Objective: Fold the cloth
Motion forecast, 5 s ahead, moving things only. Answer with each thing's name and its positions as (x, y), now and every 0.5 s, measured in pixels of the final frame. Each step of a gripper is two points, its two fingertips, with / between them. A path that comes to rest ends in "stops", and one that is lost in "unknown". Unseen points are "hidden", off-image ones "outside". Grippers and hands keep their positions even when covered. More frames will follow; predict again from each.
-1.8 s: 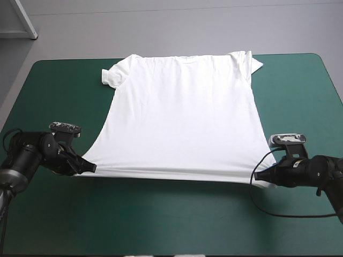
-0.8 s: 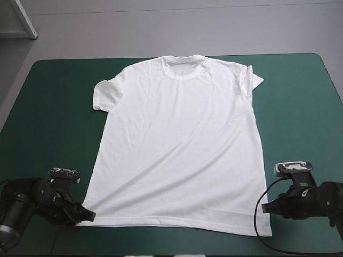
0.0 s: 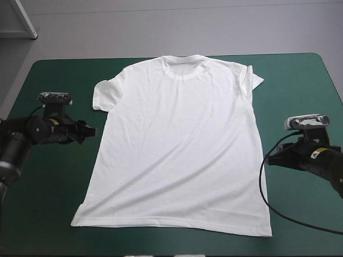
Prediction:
white T-shirt: (180, 148) (180, 148) (180, 148) (180, 148) (180, 148) (180, 148) (180, 148) (178, 144) (177, 138) (177, 124) (175, 97)
left gripper: (84, 124)/(71, 125) (104, 132)/(91, 132) (109, 131)/(97, 132) (112, 130)/(102, 131) (110, 129)/(107, 129) (110, 128)/(108, 128) (110, 128)/(108, 128) (104, 116)/(102, 116) (96, 99)/(94, 99) (90, 71)/(88, 70) (67, 46)/(66, 43)
right gripper: (280, 148)/(300, 148) (276, 140)/(295, 141) (275, 138)/(294, 139) (274, 137)/(292, 137) (269, 141)/(286, 142) (259, 132)/(274, 134) (254, 131)/(261, 132) (255, 122)/(258, 123) (257, 109)/(260, 109) (258, 72)/(261, 71) (275, 51)/(278, 48)

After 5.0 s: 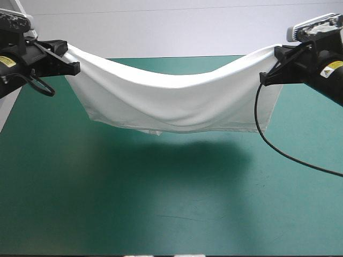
white T-shirt: (175, 97) (170, 117) (173, 128) (173, 130) (172, 130) (171, 131) (173, 145) (176, 160) (177, 172) (177, 177) (177, 181)
left gripper: (68, 46)/(66, 43) (40, 52)/(38, 49) (35, 57)/(32, 54) (47, 74)/(44, 71) (64, 94)/(61, 92) (79, 114)/(77, 112) (78, 146)/(76, 145) (77, 178)/(75, 177) (77, 198)/(73, 197) (79, 185)/(70, 184) (82, 172)/(67, 171)
right gripper: (275, 51)/(278, 48) (295, 62)/(298, 59) (306, 70)/(309, 66) (295, 83)/(298, 80) (279, 97)/(282, 95) (264, 112)/(267, 111) (267, 148)/(270, 147) (270, 184)/(273, 183) (272, 207)/(277, 206) (273, 197)/(284, 196) (273, 186)/(290, 185)

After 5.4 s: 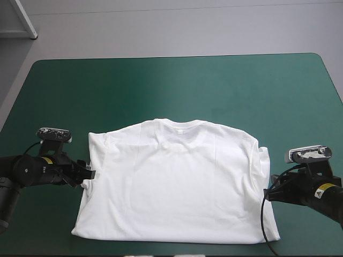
white T-shirt: (177, 185) (177, 185) (177, 185) (177, 185) (177, 185) (177, 185) (177, 185) (177, 185) (177, 185) (177, 178) (177, 169)
left gripper: (84, 162)/(65, 161) (89, 152)/(71, 153) (91, 150)/(73, 152) (86, 169)/(67, 170) (79, 196)/(59, 198) (82, 218)/(65, 220) (85, 233)/(70, 232) (82, 232)/(73, 232) (79, 232)/(76, 232) (78, 212)/(75, 212) (76, 189)/(74, 188)
right gripper: (274, 178)/(295, 178) (276, 164)/(296, 163) (271, 156)/(290, 157) (271, 165)/(291, 166) (276, 182)/(297, 183) (273, 194)/(293, 195) (271, 200)/(289, 202) (268, 216)/(283, 219) (265, 233)/(276, 235) (267, 215)/(276, 217) (271, 191)/(277, 191)

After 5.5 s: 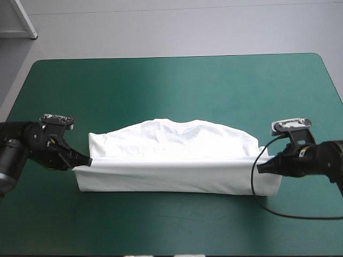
white T-shirt: (177, 161) (176, 154) (177, 152) stops
left gripper: (75, 167)/(72, 166) (86, 134)/(84, 134) (94, 130)/(92, 130) (98, 121)/(83, 119) (126, 123)/(118, 124) (151, 130)/(148, 130) (164, 149)/(161, 149) (169, 157)/(166, 157) (169, 157)/(166, 157) (169, 157)/(166, 157) (166, 155)/(164, 155)
right gripper: (275, 168)/(278, 168) (263, 134)/(266, 134) (257, 130)/(260, 130) (256, 121)/(270, 119) (285, 113)/(301, 113) (307, 111)/(325, 112) (303, 129)/(321, 131) (282, 140)/(301, 141) (261, 150)/(281, 151) (255, 157)/(267, 157) (251, 151)/(254, 150)

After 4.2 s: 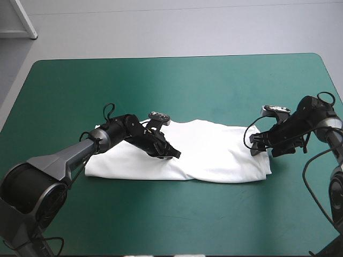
white T-shirt: (177, 152) (177, 152) (173, 151) (162, 150) (149, 150) (137, 150) (131, 151) stops
left gripper: (169, 157)/(166, 157) (169, 157)/(166, 157) (164, 153)/(162, 154) (134, 131)/(131, 131) (97, 104)/(94, 103) (68, 82)/(64, 80) (68, 82)/(64, 80) (67, 82)/(64, 80) (65, 82)/(62, 80) (75, 90)/(72, 88) (81, 94)/(78, 93)
right gripper: (254, 154)/(275, 155) (256, 158)/(262, 158) (246, 144)/(249, 143) (209, 139)/(213, 139) (168, 138)/(171, 138) (129, 139)/(132, 139) (108, 149)/(112, 147) (102, 148)/(113, 146) (131, 141)/(144, 138) (159, 148)/(170, 146) (162, 154)/(173, 152)

